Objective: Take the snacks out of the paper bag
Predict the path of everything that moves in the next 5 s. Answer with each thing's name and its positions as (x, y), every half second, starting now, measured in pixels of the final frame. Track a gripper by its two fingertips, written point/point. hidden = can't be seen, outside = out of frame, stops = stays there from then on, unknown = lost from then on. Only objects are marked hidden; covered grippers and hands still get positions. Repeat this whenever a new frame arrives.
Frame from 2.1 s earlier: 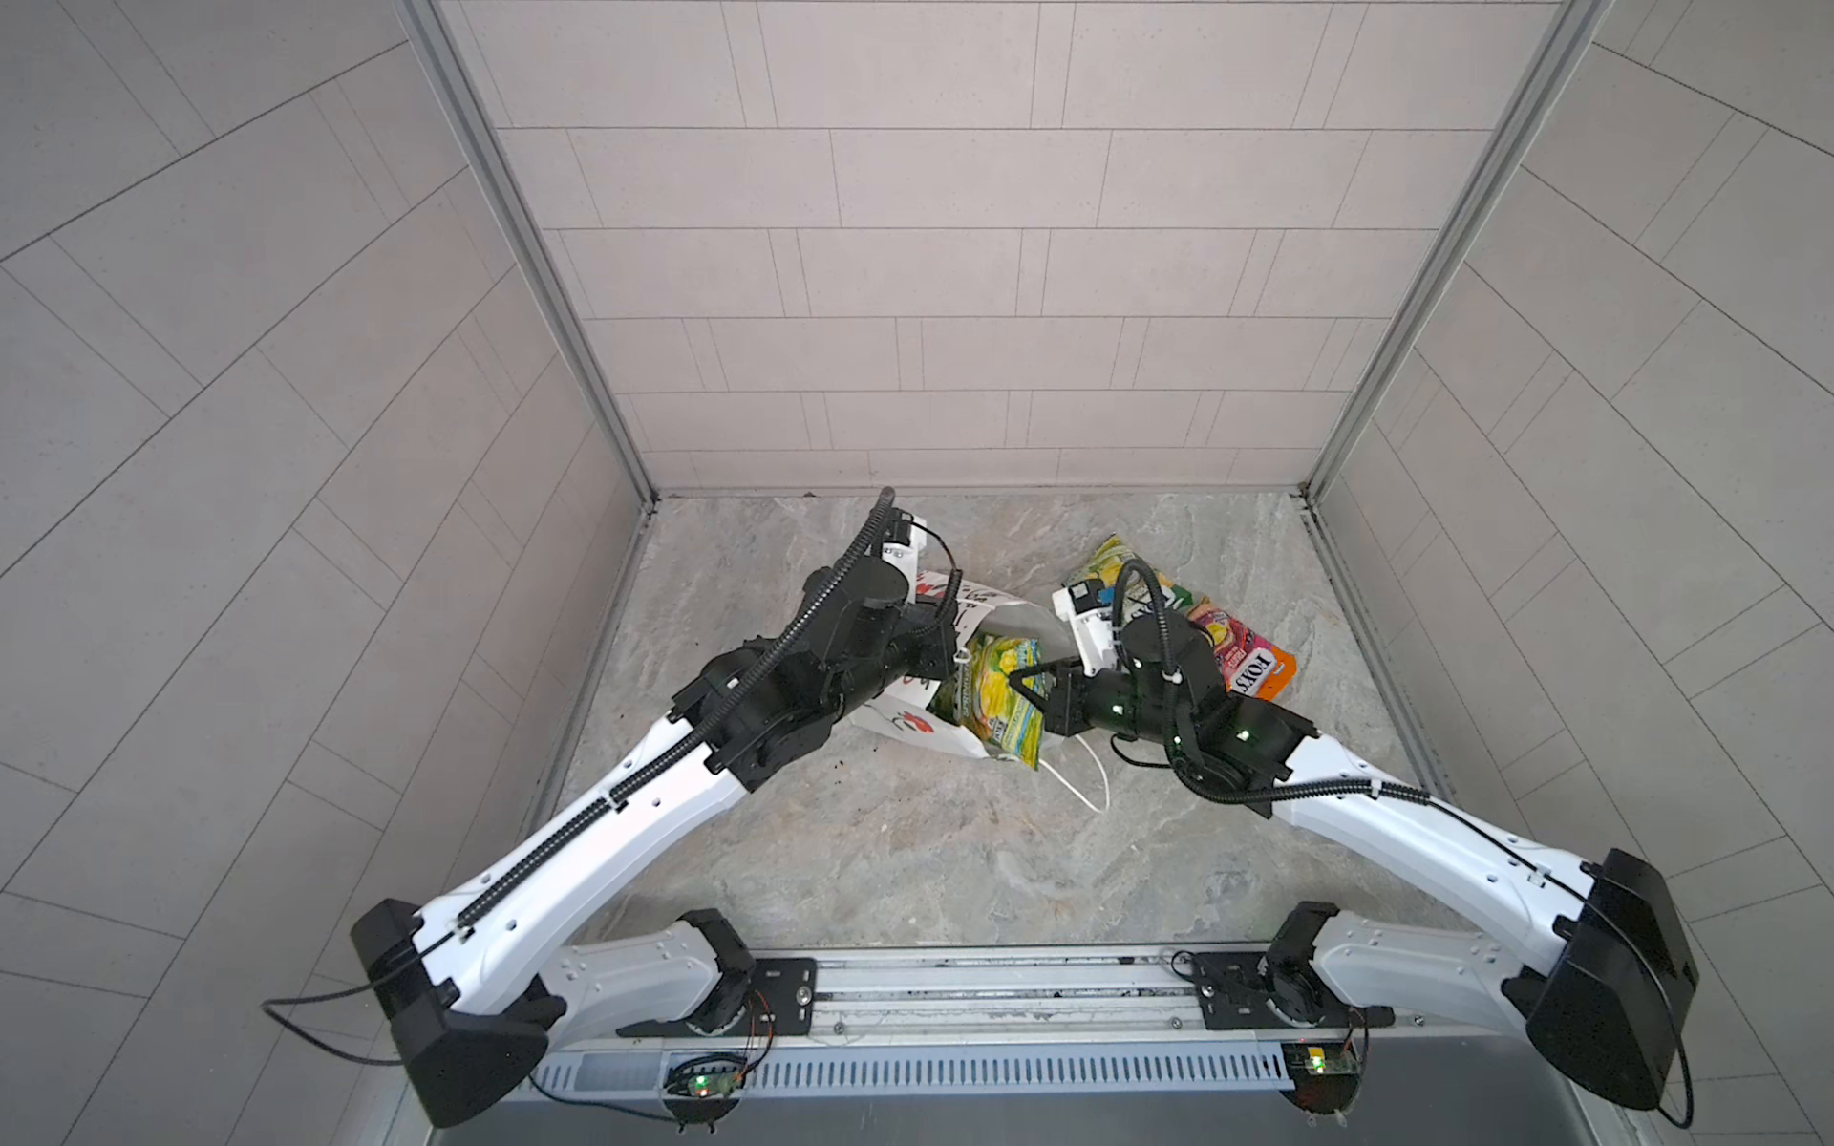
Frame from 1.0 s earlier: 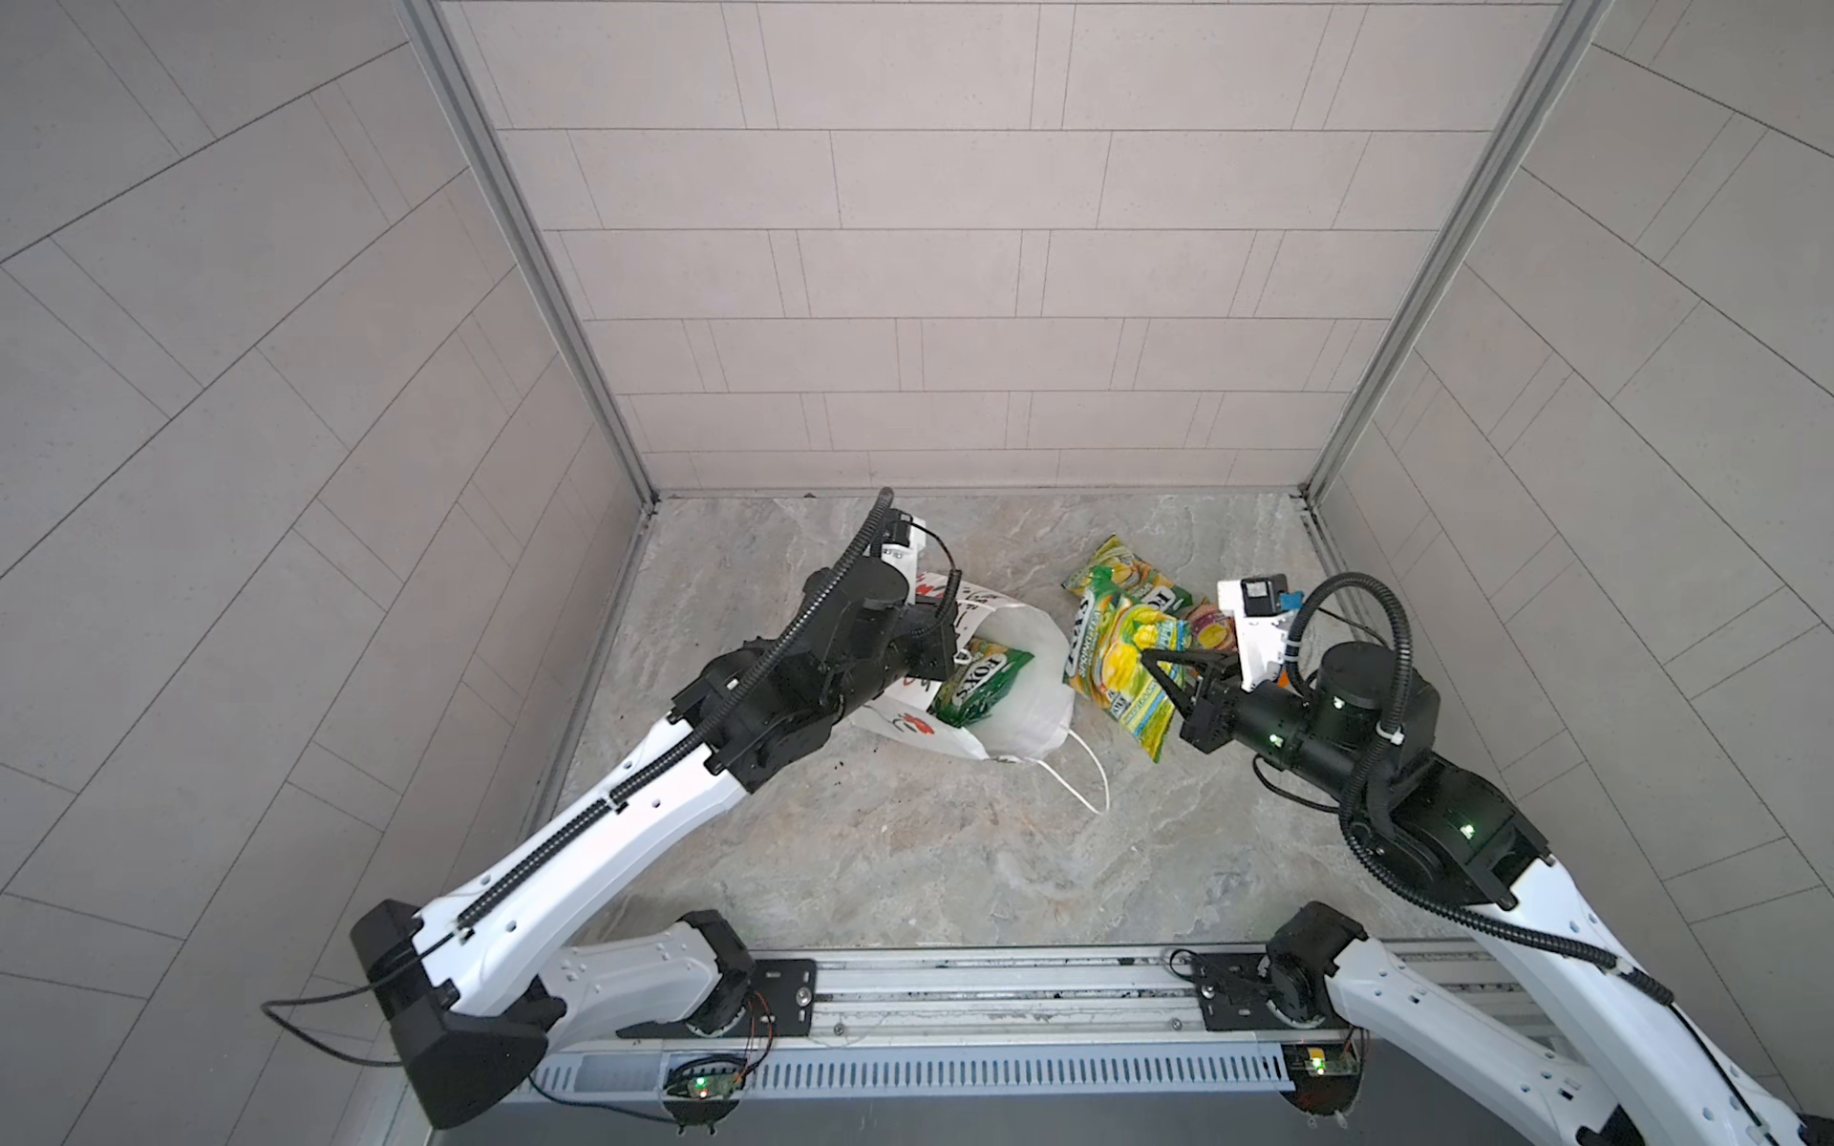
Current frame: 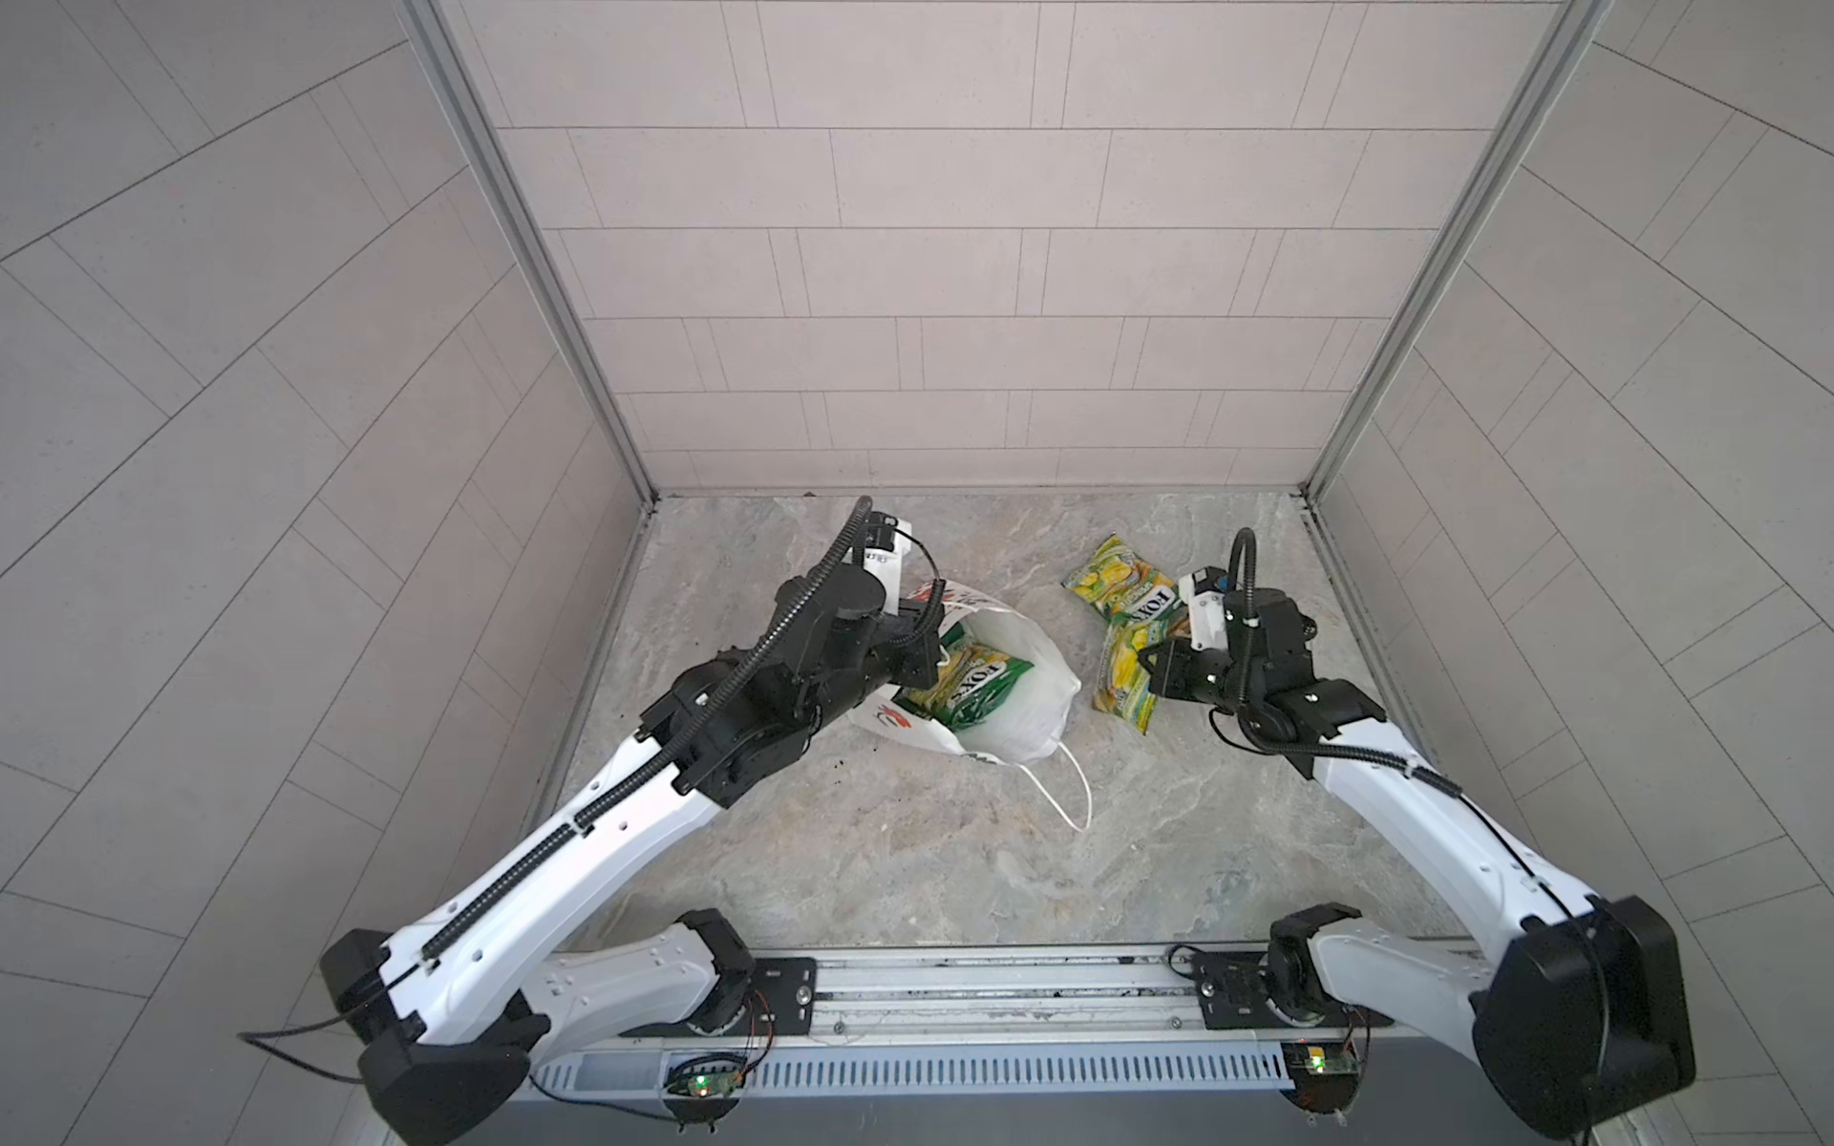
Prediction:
yellow candy packet: (1132, 668) (1089, 642) (1085, 649) (1092, 660) stops
right gripper: (1141, 653)/(1141, 662) (1094, 631)/(1094, 640) (1096, 643)/(1096, 652) (1107, 660)/(1109, 672) (1114, 659)/(1121, 683) (1121, 655)/(1142, 696) (1074, 684)/(1116, 735) (1006, 723)/(1058, 772) (978, 736)/(1025, 779) (971, 720)/(1008, 760) (963, 699)/(989, 736)

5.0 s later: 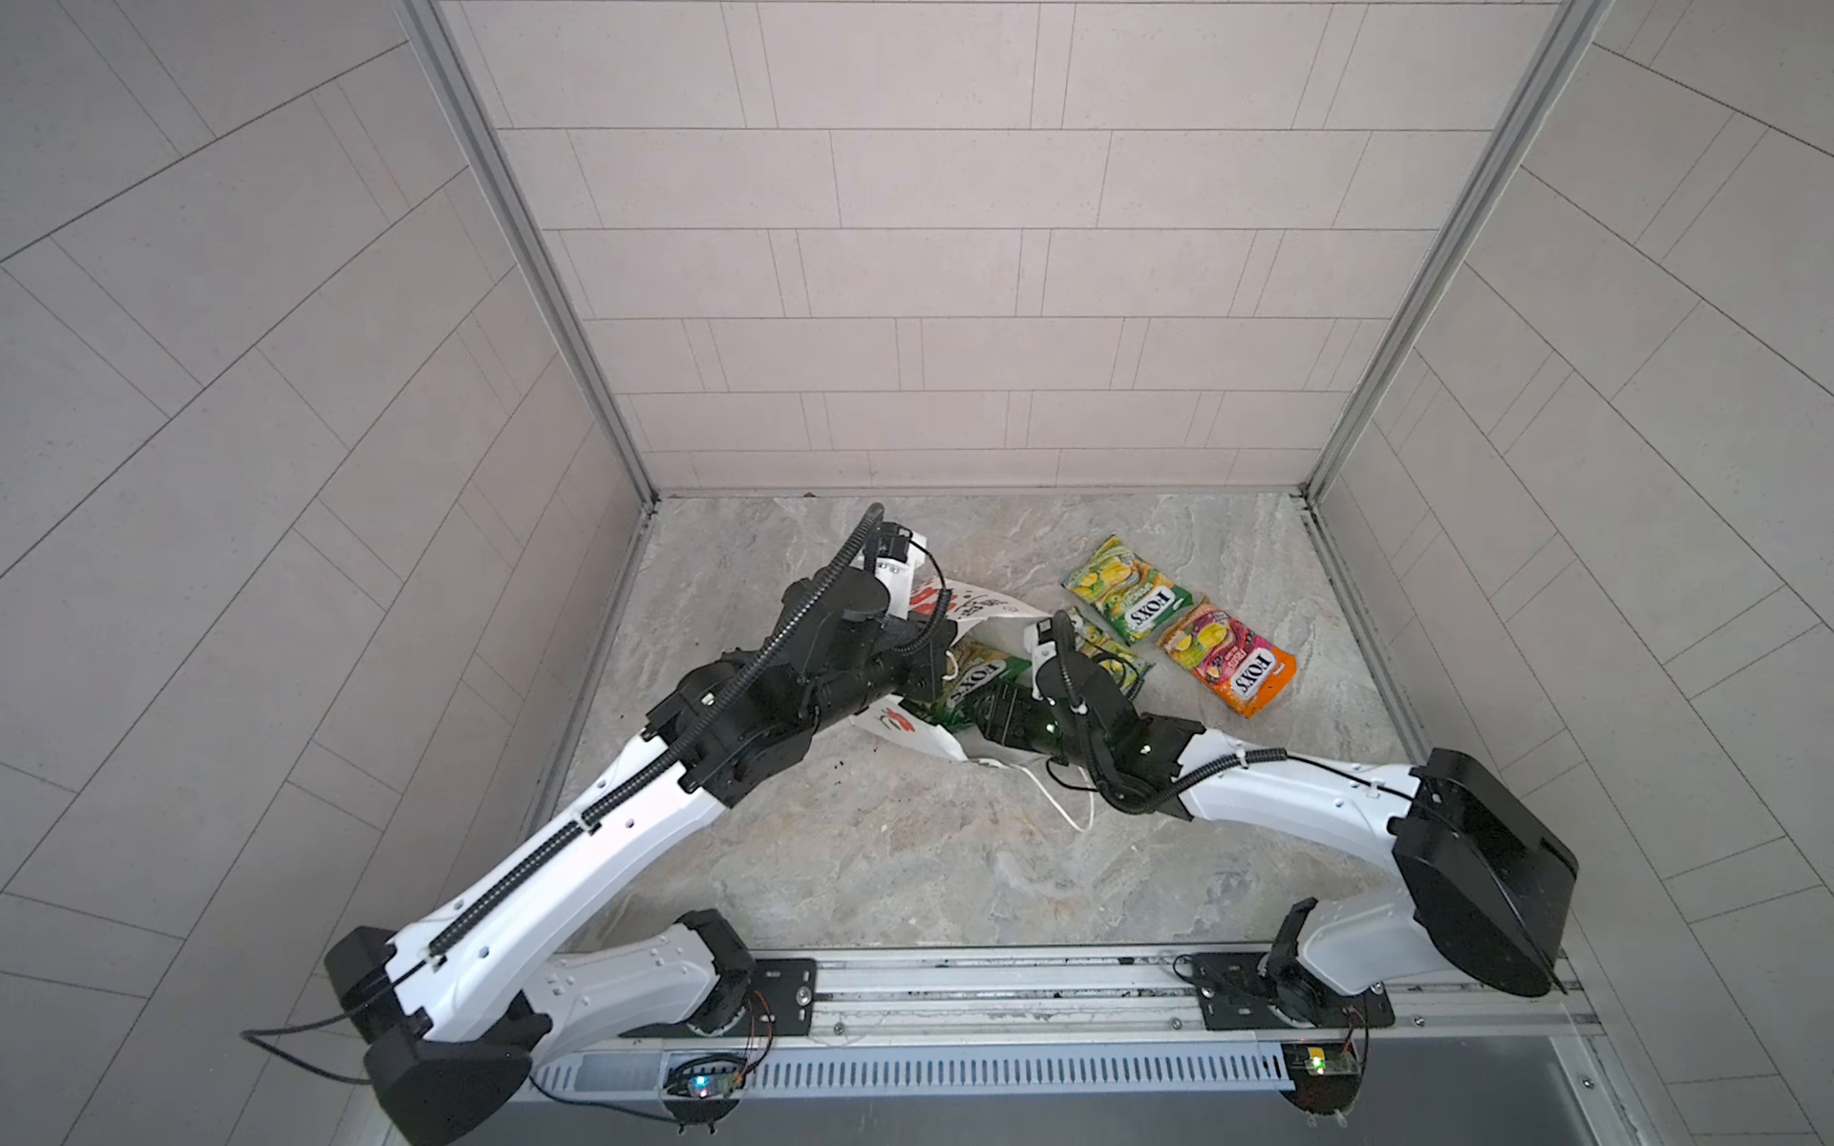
green and yellow candy packet: (971, 682) (973, 678) (970, 684) (966, 689) (967, 689) (968, 685) (963, 688) (968, 686) (973, 685) (996, 676) (1025, 664)
right gripper: (963, 699)/(989, 736) (967, 685)/(985, 723) (970, 700)/(993, 740) (970, 721)/(998, 761) (965, 718)/(992, 757) (962, 698)/(985, 732) (954, 685)/(969, 716) (957, 681)/(966, 702) (959, 677)/(963, 688) (986, 666)/(988, 674) (1022, 649)/(1022, 657)

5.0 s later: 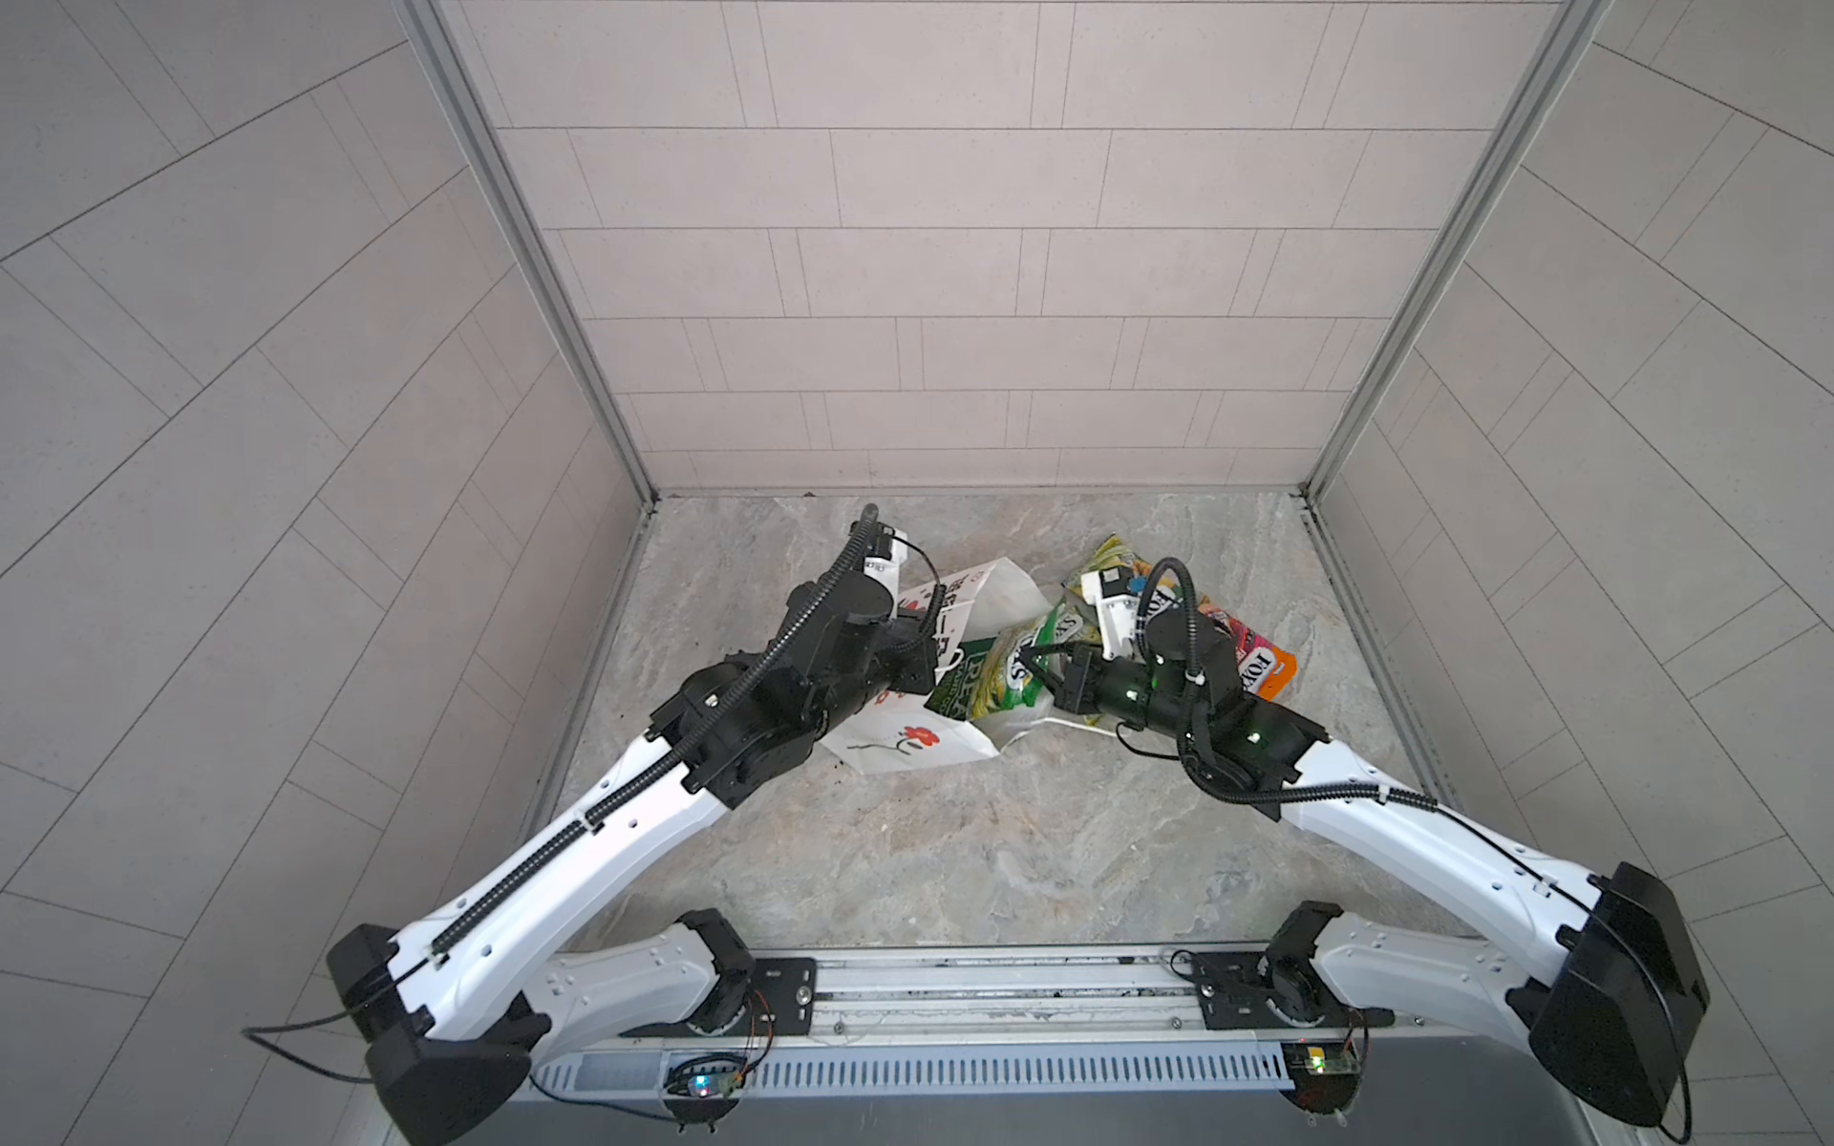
white paper bag with red flower: (934, 670) (934, 665) (934, 662) (934, 662) (934, 662) (934, 662) (934, 662) (937, 664) (946, 674) (968, 703) (969, 707)
green and yellow candy packet: (1023, 665) (1052, 653) (1124, 633) (1212, 647) (1185, 685) (1165, 703) (1168, 714) (1179, 724) stops
left gripper: (934, 647)/(934, 656) (934, 650)/(934, 659) (937, 650)/(937, 659) (937, 650)/(937, 659) (937, 650)/(937, 659) (937, 650)/(937, 659) (938, 651)/(938, 660) (944, 656)/(944, 664) (960, 664)/(960, 673) (999, 681)/(999, 690) (1003, 680)/(1003, 689)
right gripper: (1020, 650)/(1020, 659) (1043, 630)/(1043, 636) (1128, 602)/(1128, 608) (1206, 633)/(1206, 642) (1183, 675)/(1183, 684) (1171, 693)/(1171, 702) (1189, 709)/(1189, 718) (1206, 729)/(1206, 744) (1202, 726)/(1204, 754) (1183, 689)/(1203, 738) (1119, 704)/(1143, 750)

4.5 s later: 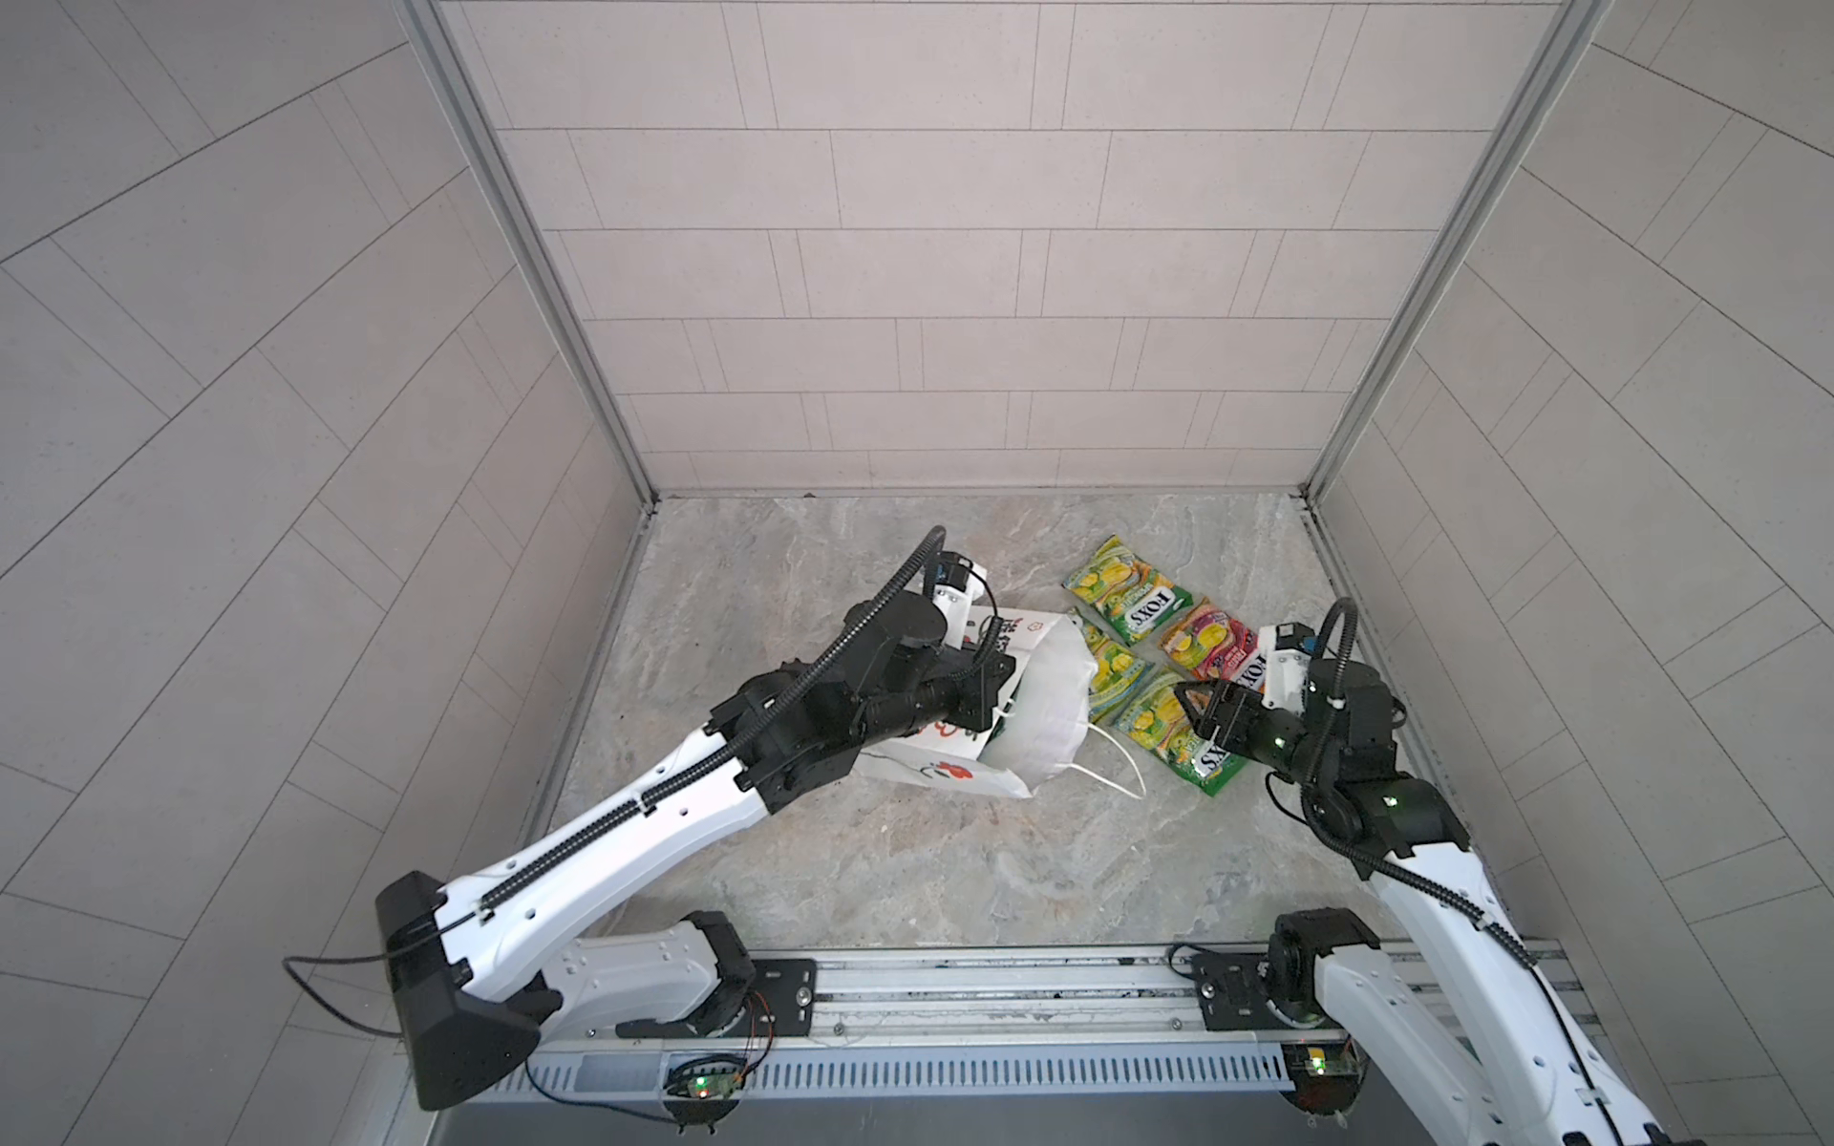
white paper bag with red flower: (969, 705) (969, 707) (969, 709) (969, 711) (967, 710) (961, 708) (954, 705) (949, 701) (951, 697) (958, 692) (956, 668)
large green REAL crisp bag: hidden hidden hidden hidden hidden hidden hidden hidden (946, 703) (960, 690) (955, 651)
left gripper: (1000, 682)/(1000, 690) (1003, 680)/(1003, 688) (1006, 678)/(1006, 686) (1009, 677)/(1009, 685) (1013, 679)/(1013, 688) (1013, 680)/(1013, 689) (1002, 682)/(1002, 690) (976, 682)/(976, 690) (947, 675)/(947, 683) (922, 657)/(922, 665) (894, 626)/(894, 634)
right gripper: (1178, 685)/(1201, 736) (1114, 705)/(1139, 751) (1051, 726)/(1078, 765) (999, 737)/(1026, 772) (993, 716)/(1012, 753) (981, 704)/(993, 735) (969, 698)/(975, 719) (969, 688)/(971, 698) (974, 673)/(974, 681) (974, 656)/(974, 665) (963, 610)/(963, 618)

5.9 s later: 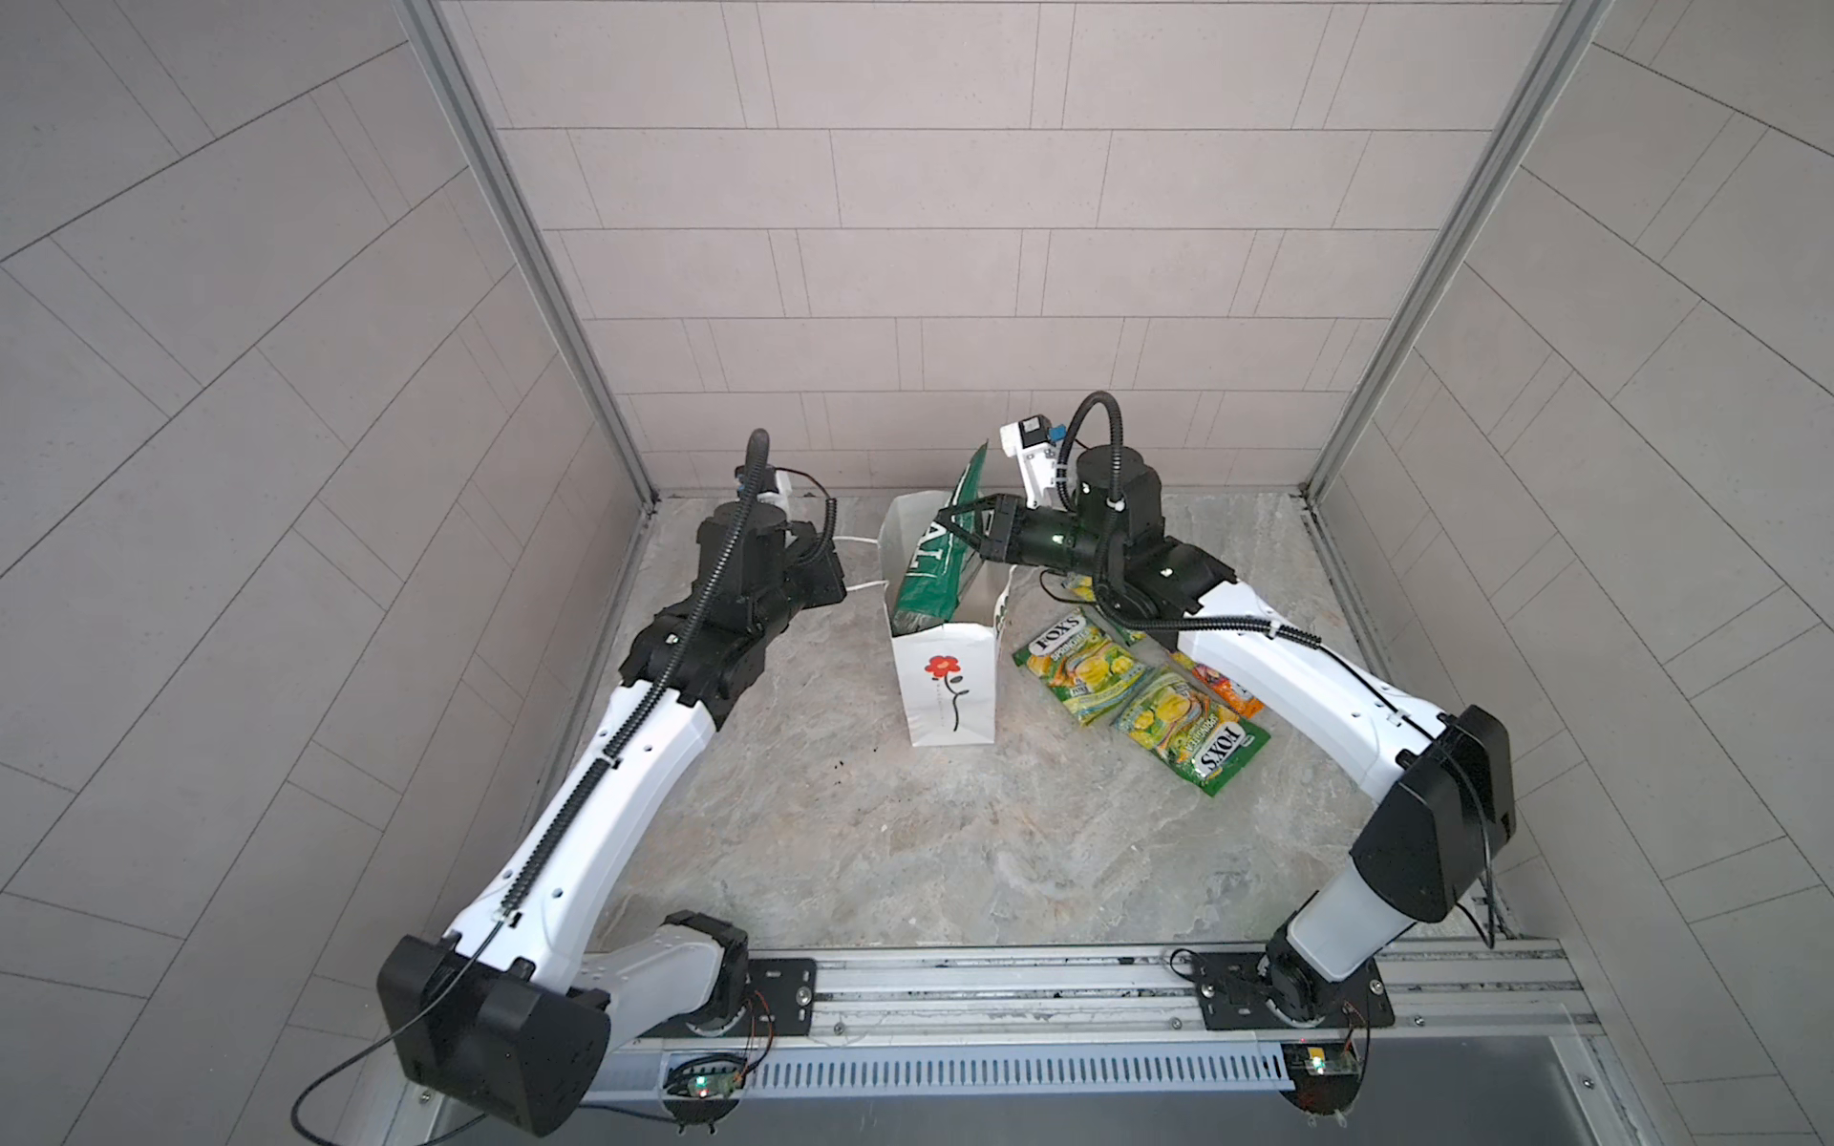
white paper bag with red flower: (946, 616) (941, 596) (942, 578) (938, 574) stops
large green REAL crisp bag: (937, 570) (929, 503) (948, 427) (1012, 391) (1117, 483) (1166, 639) (1115, 710) (1032, 703) (1035, 758) (1043, 779) (1055, 788)
left gripper: (843, 564)/(843, 573) (833, 530)/(833, 539) (838, 506)/(838, 514) (833, 500)/(833, 509) stops
right gripper: (937, 513)/(937, 519) (931, 438)/(931, 444) (955, 346)/(955, 353) (1024, 307)/(1024, 315) (1135, 417)/(1135, 425) (1183, 582)/(1183, 587) (1113, 654)/(1113, 663) (1045, 675)/(1045, 681) (1071, 746)/(1071, 751) (1097, 799)/(1097, 805) (1103, 808)/(1106, 817)

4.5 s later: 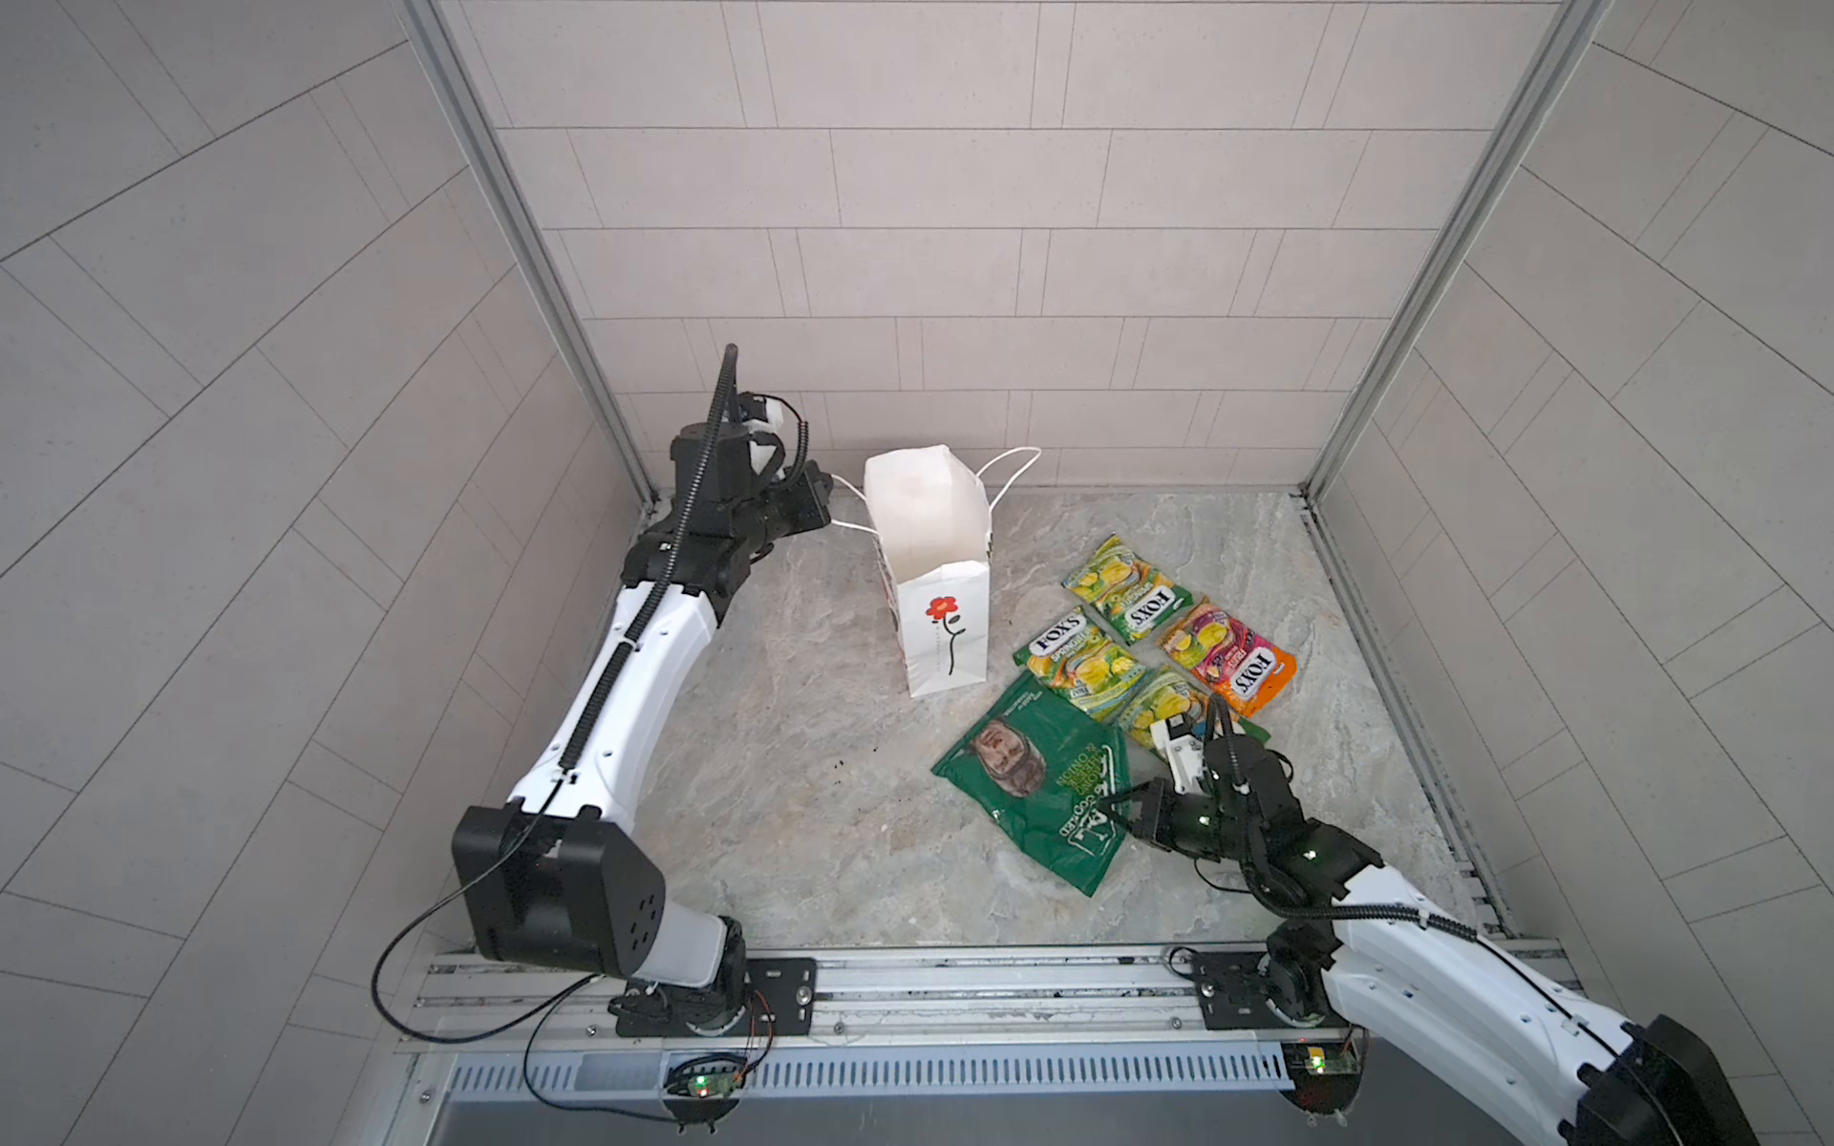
left gripper: (828, 496)/(828, 504) (831, 490)/(831, 507) (845, 473)/(840, 513) (856, 446)/(848, 492) (792, 469)/(799, 525) (711, 567)/(763, 601) (648, 688)/(757, 656) (671, 688)/(779, 668) (688, 676)/(794, 659) (696, 662)/(800, 647) (696, 662)/(802, 647)
right gripper: (1097, 799)/(1097, 805) (1103, 808)/(1106, 817) (1123, 802)/(1138, 834) (1163, 753)/(1165, 807) (1204, 696)/(1194, 742) (1235, 659)/(1259, 700) (1250, 673)/(1361, 702) (1232, 671)/(1348, 702) (1218, 659)/(1327, 688) (1204, 662)/(1317, 688) (1195, 653)/(1307, 679)

